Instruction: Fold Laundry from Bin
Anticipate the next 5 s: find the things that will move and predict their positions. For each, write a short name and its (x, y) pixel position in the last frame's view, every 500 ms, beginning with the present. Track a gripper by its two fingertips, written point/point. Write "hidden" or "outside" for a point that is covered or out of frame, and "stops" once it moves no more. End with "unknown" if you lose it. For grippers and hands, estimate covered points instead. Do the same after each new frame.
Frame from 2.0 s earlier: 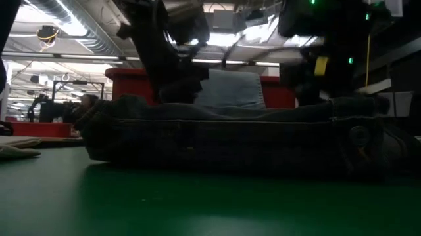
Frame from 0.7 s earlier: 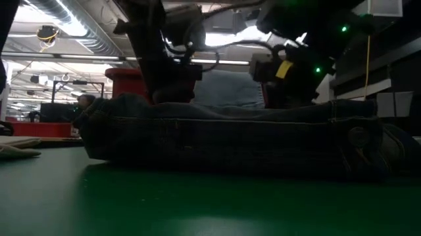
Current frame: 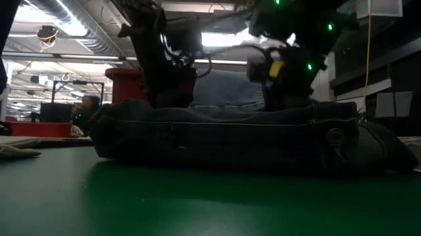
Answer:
dark blue jeans: (247, 140) (247, 140) (246, 142) (244, 143) (242, 143) (239, 142) (239, 142) (241, 143) stops
left gripper: (174, 127)/(180, 126) (163, 100)/(169, 97) (139, 124)/(146, 122) (126, 134)/(133, 132) (142, 125)/(148, 124) (172, 111)/(176, 109) (181, 108)/(186, 106) (178, 113)/(182, 111) (170, 99)/(175, 97) (155, 116)/(162, 113) (147, 138)/(157, 136)
right gripper: (275, 126)/(283, 127) (245, 97)/(249, 108) (263, 120)/(270, 125) (273, 132)/(281, 135) (275, 125)/(286, 128) (276, 110)/(292, 114) (283, 101)/(304, 106) (294, 97)/(320, 103) (293, 82)/(314, 90) (297, 108)/(314, 114) (307, 138)/(324, 142)

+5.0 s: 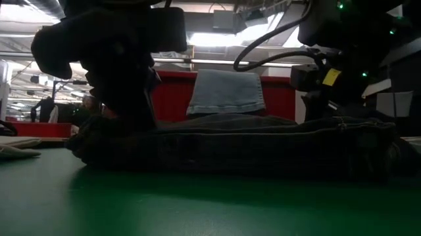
dark blue jeans: (241, 146) (241, 144) (241, 144) (241, 144) (241, 144) (241, 144) (241, 144) (240, 144) (231, 143) (195, 142) (154, 138)
left gripper: (147, 139)/(157, 136) (149, 96)/(153, 92) (147, 69)/(153, 66) (150, 63)/(155, 59) (155, 52)/(160, 48) (162, 37)/(166, 34) (242, 78)/(248, 73) (239, 124)/(246, 120) (223, 139)/(231, 137) (187, 140)/(196, 139) (146, 139)/(154, 138)
right gripper: (308, 139)/(325, 143) (299, 121)/(313, 124) (289, 107)/(302, 112) (276, 97)/(290, 101) (267, 82)/(283, 84) (261, 64)/(279, 65) outside (276, 8)/(295, 5) (277, 9)/(298, 7) (279, 12)/(301, 10) (280, 12)/(301, 10)

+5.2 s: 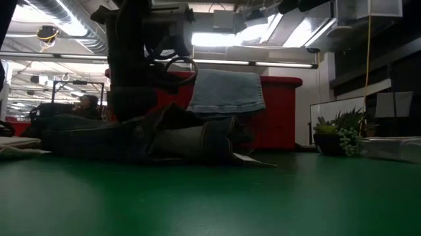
dark blue jeans: (142, 137) (142, 137) (142, 137) (142, 137) (129, 137) (116, 137) (112, 137) stops
left gripper: (134, 139)/(141, 138) (166, 118)/(171, 116) (185, 110)/(190, 108) (161, 131)/(167, 129) (134, 136)/(140, 134) (109, 135)/(116, 134) (94, 119)/(100, 118) (97, 100)/(100, 99) (90, 119)/(96, 118) (80, 135)/(88, 134) (102, 118)/(107, 116)
right gripper: (280, 12)/(301, 10) (279, 12)/(301, 10) (279, 12)/(301, 10) (281, 15)/(302, 14) (282, 16)/(303, 15) (280, 15)/(301, 14) (257, 23)/(271, 26) (218, 66)/(224, 74) (207, 121)/(212, 126) (208, 134)/(214, 138) (185, 103)/(190, 107)

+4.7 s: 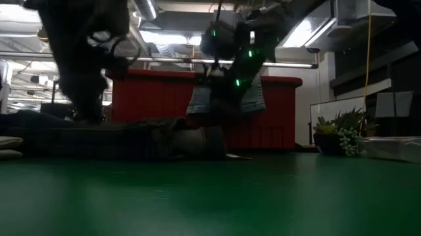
dark blue jeans: (112, 139) (112, 139) (112, 139) (118, 138) stops
left gripper: (91, 130)/(97, 128) (109, 110)/(113, 108) (114, 108)/(119, 106) (102, 115)/(107, 114) (108, 104)/(112, 102) (126, 85)/(130, 83) (155, 63)/(159, 61) (169, 49)/(178, 49) (141, 72)/(156, 73) (137, 89)/(152, 89) (143, 101)/(157, 101)
right gripper: (209, 127)/(216, 131) (169, 87)/(174, 91) (157, 123)/(162, 126) (164, 140)/(169, 143) (171, 104)/(175, 108) (182, 68)/(186, 72) (203, 49)/(207, 52) (219, 33)/(223, 36) (218, 33)/(222, 36) (220, 36)/(224, 39) (219, 50)/(223, 54)

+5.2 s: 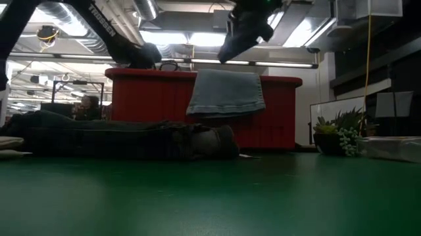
khaki trousers: hidden hidden hidden (199, 64) (234, 37) stops
left gripper: (146, 105)/(159, 105) (155, 105)/(159, 105) (168, 87)/(172, 86) (187, 51)/(191, 50) outside outside outside outside outside outside outside
right gripper: (218, 58)/(222, 64) (220, 60)/(224, 66) (231, 50)/(237, 57) (258, 35)/(267, 41) (280, 10)/(291, 14) outside outside outside outside outside outside

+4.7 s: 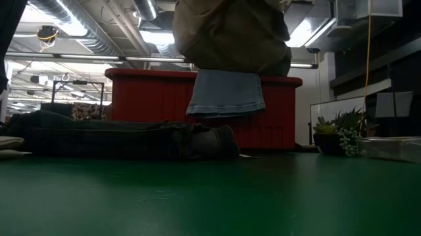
khaki trousers: (234, 35) (232, 35) (227, 57) (222, 78) (220, 87) stops
right gripper: outside outside outside outside outside outside outside (275, 52)/(280, 55) (268, 94)/(276, 97) (266, 132)/(274, 138) (245, 135)/(253, 145)

